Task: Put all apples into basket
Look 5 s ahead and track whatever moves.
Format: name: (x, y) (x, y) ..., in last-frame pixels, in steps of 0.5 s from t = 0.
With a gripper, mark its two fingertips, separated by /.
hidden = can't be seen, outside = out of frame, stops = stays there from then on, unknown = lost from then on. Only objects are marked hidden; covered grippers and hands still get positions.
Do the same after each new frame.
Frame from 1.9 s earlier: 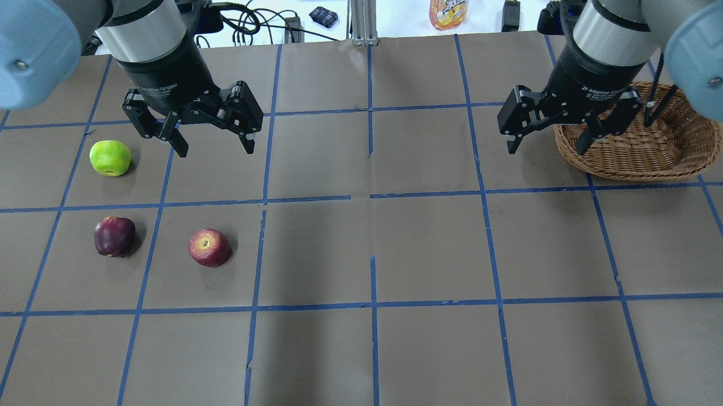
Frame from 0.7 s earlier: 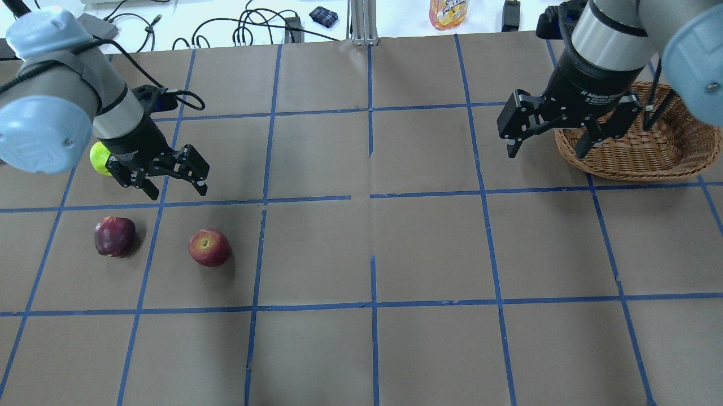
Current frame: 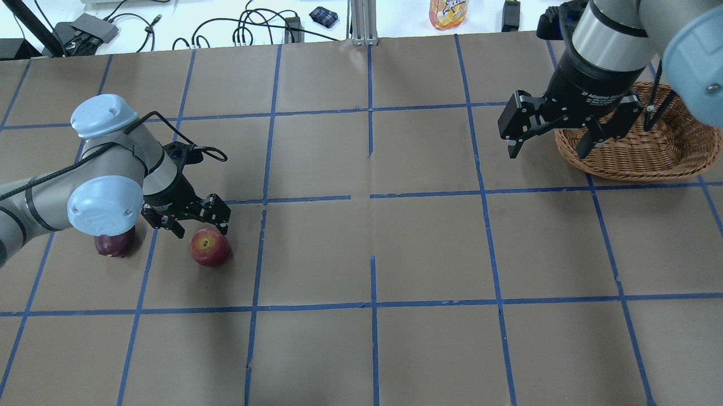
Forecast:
red apple: (209, 247) (217, 240) (258, 203) (308, 173) (357, 173) (366, 177) stops
robot's left gripper: (185, 235)/(224, 231) (192, 249)/(230, 246) (209, 223)/(241, 220) (297, 168)/(331, 164) (346, 174)/(378, 170) (331, 159)/(370, 158) (203, 140)/(244, 139) (85, 181)/(126, 179) (76, 223)/(114, 218) (96, 232)/(132, 229) (101, 233)/(134, 232)
robot's right gripper: (513, 153)/(576, 154) (514, 152)/(577, 152) (515, 152)/(578, 152) (515, 152)/(578, 152) (514, 154)/(576, 154) (511, 155)/(572, 155) (488, 159)/(544, 162) (419, 147)/(468, 159) (374, 161)/(416, 175) (355, 171)/(395, 184) (352, 172)/(388, 186)

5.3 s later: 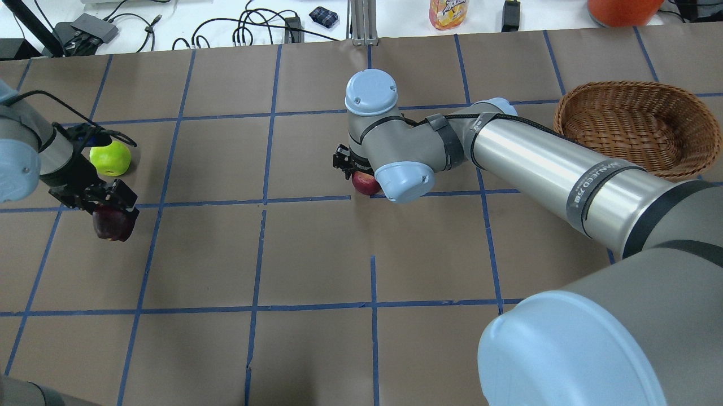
red apple: (367, 178) (403, 163) (450, 146) (589, 124) (661, 124) (678, 131) (677, 140) (677, 147) stops
dark purple-red apple: (114, 221) (185, 206) (259, 192) (341, 188) (363, 186) (366, 182) (364, 185) stops
robot's left gripper: (105, 217)/(137, 217) (177, 200)/(209, 196) (245, 193)/(277, 185) (331, 189)/(363, 177) (346, 188)/(379, 179) (333, 172)/(370, 160) (249, 142)/(288, 133) (123, 139)/(161, 135) (89, 139)/(126, 139) (88, 154)/(122, 154) (95, 164)/(127, 164)
robot's right gripper: (352, 177)/(387, 190) (357, 178)/(385, 188) (429, 146)/(464, 156) (577, 128)/(617, 130) (651, 129)/(690, 126) (659, 136)/(696, 132) (656, 134)/(703, 128) (599, 124)/(647, 122) (458, 121)/(505, 128) (374, 143)/(418, 150) (346, 166)/(387, 168)

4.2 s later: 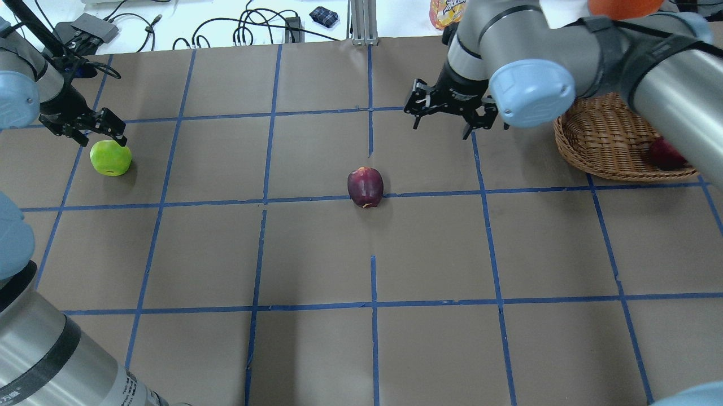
dark purple-red apple: (366, 187) (364, 188) (363, 189) (362, 189) (386, 180) (411, 171) (531, 137) (631, 131) stops
green apple: (110, 158) (112, 156) (114, 155) (117, 153) (173, 154) (229, 155) (312, 163) (358, 175) (360, 178) stops
robot's left gripper: (87, 144)/(123, 143) (91, 159)/(124, 159) (95, 162)/(126, 163) (106, 159)/(135, 159) (159, 157)/(189, 151) (213, 162)/(246, 155) (296, 168)/(330, 164) (345, 180)/(379, 176) (334, 172)/(373, 166) (234, 124)/(282, 122) (172, 116)/(228, 112)
robot's right gripper: (416, 127)/(461, 136) (356, 156)/(398, 160) (344, 171)/(384, 173) (341, 184)/(380, 185) (344, 191)/(381, 191) (378, 176)/(414, 176) (507, 138)/(549, 136) (613, 131)/(654, 128) (617, 132)/(655, 129) (619, 130)/(664, 126) (585, 116)/(634, 111)

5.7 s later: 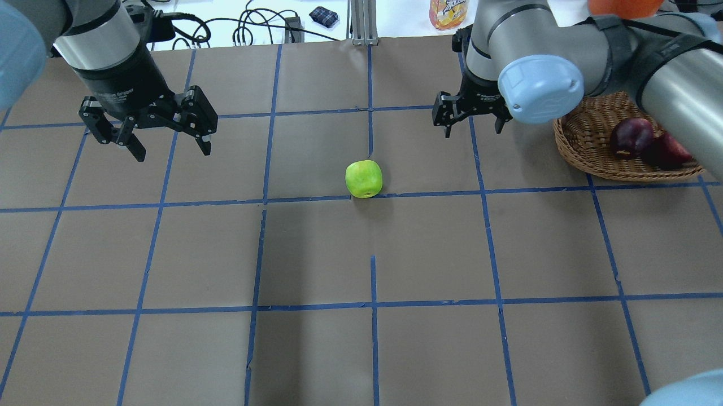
green apple: (364, 178) (364, 178) (364, 178) (364, 179) (366, 180) (386, 168) (459, 139) (571, 122) (617, 127) (612, 137) (603, 150)
robot's left gripper: (147, 157)/(207, 151) (143, 180)/(204, 174) (150, 189)/(209, 183) (147, 178)/(206, 172) (147, 175)/(206, 168) (147, 171)/(205, 164) (147, 171)/(206, 164) (145, 167)/(204, 160) (144, 164)/(203, 157) (141, 160)/(201, 153) (138, 149)/(199, 141)
robot's right gripper: (450, 134)/(496, 130) (390, 153)/(433, 149) (357, 161)/(398, 158) (346, 174)/(385, 170) (349, 182)/(385, 178) (355, 173)/(390, 170) (436, 134)/(476, 136) (555, 118)/(597, 118) (595, 127)/(636, 122) (592, 132)/(634, 127) (588, 125)/(634, 119)

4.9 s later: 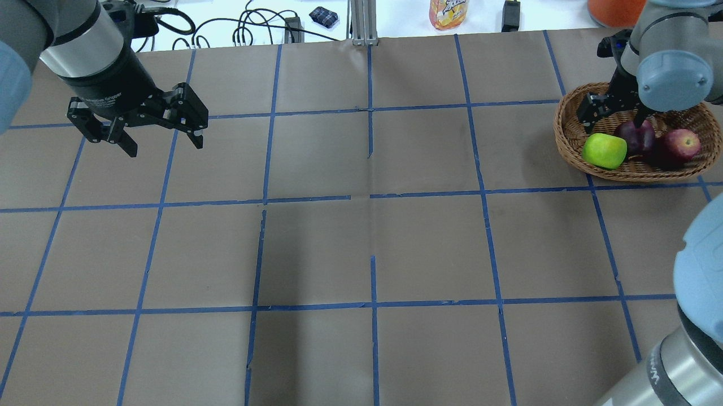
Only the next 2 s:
robot's right gripper: (589, 129)/(635, 123) (567, 118)/(617, 112) (518, 139)/(576, 135) (494, 155)/(555, 157) (511, 151)/(571, 156)

